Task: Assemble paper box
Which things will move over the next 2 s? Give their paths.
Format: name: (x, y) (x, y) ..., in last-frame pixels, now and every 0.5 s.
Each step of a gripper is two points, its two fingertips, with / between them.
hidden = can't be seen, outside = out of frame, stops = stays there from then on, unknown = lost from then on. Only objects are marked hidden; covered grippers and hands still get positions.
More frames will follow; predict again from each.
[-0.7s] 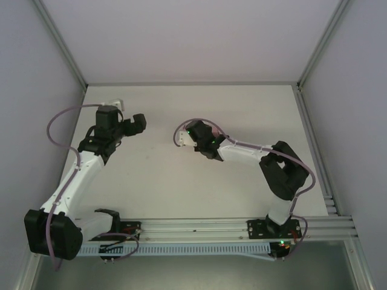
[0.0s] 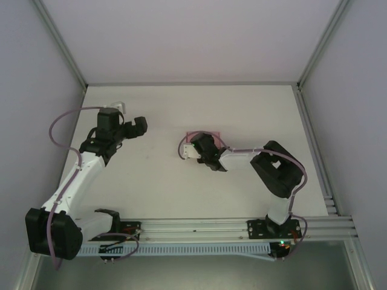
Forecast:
robot's left gripper: (121, 124)/(142, 119) (123, 124)/(144, 120) (113, 129)/(135, 126) (107, 137)/(129, 136) (104, 135)/(125, 133)
robot's right gripper: (202, 151)/(202, 138) (198, 157)/(201, 134) (243, 120)/(267, 113) (251, 141)/(272, 139) (258, 132)/(279, 134)

